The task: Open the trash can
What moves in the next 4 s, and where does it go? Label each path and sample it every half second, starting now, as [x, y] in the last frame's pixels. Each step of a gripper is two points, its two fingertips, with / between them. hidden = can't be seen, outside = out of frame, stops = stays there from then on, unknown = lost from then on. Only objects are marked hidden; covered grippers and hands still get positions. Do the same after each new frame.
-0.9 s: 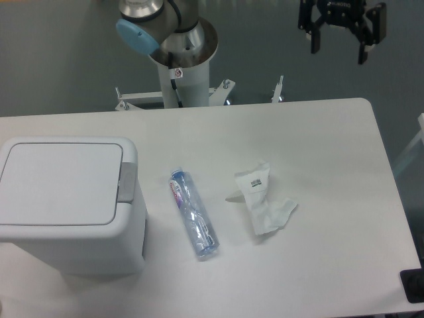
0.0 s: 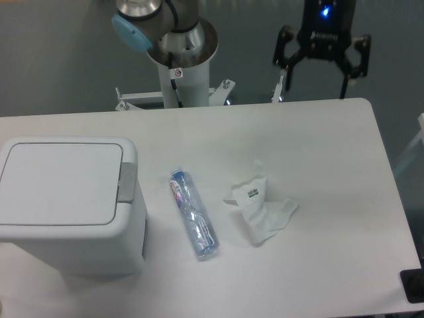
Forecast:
white trash can lid: [61, 184] [61, 184] [61, 184] [61, 184] [61, 184] [61, 184] [61, 184] [49, 180] [9, 169]
gripper: [334, 100]/[284, 92] [291, 143]/[241, 137] [247, 168]/[198, 167] [206, 182]/[155, 182] [190, 190]/[140, 188] [190, 191]/[140, 190] [185, 192]/[136, 190] stops

